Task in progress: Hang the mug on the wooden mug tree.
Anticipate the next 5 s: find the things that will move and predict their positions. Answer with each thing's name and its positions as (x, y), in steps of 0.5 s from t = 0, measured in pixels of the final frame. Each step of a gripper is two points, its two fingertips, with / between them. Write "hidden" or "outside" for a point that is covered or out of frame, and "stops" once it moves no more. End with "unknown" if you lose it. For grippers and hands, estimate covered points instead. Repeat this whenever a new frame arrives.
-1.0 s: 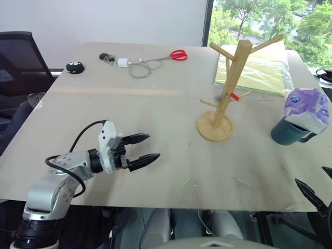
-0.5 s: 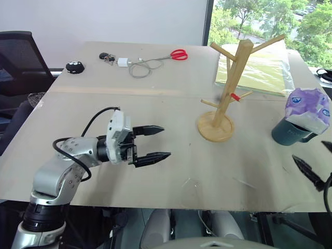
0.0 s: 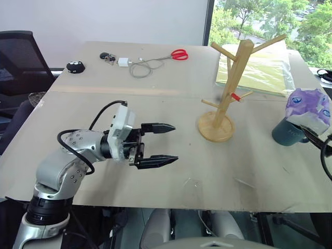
teal mug with yellow interior: (295, 128) (295, 128) (295, 128) (295, 128) (295, 128) (295, 128) (295, 128) (295, 128) (295, 126) (269, 126) (244, 119)
purple tissue pack: (307, 110) (307, 110) (308, 105) hidden (327, 142) (325, 142) (325, 142) (325, 142) hidden hidden hidden
left gripper: (176, 128)/(178, 158) (173, 131)/(178, 161) (169, 133)/(174, 163) (170, 129)/(176, 160) (175, 128)/(179, 159) (177, 128)/(180, 159) (178, 127)/(181, 158) (179, 127)/(182, 158) (182, 128)/(184, 162) (165, 106)/(173, 136) (161, 112)/(164, 142)
right gripper: (300, 126)/(329, 116) (289, 121)/(313, 108) (292, 114)/(304, 106) outside outside (310, 153)/(331, 140) (304, 140)/(322, 131) (306, 135)/(314, 130) (307, 131)/(313, 127) (288, 120)/(292, 116) (262, 109)/(266, 105)

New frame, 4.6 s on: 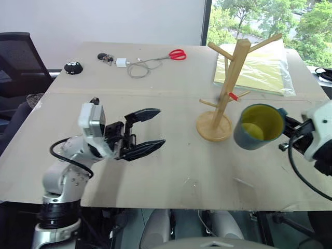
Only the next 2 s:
teal mug with yellow interior: (260, 127) (240, 118) (224, 111) (222, 115) (224, 115)
left gripper: (161, 110)/(166, 140) (161, 113)/(164, 142) (160, 115)/(162, 144) (157, 118)/(162, 144) (159, 126)/(169, 146)
right gripper: (279, 119)/(283, 115) (258, 107)/(262, 103) (240, 100)/(247, 93) (238, 117)/(257, 102) (257, 153)/(272, 137)

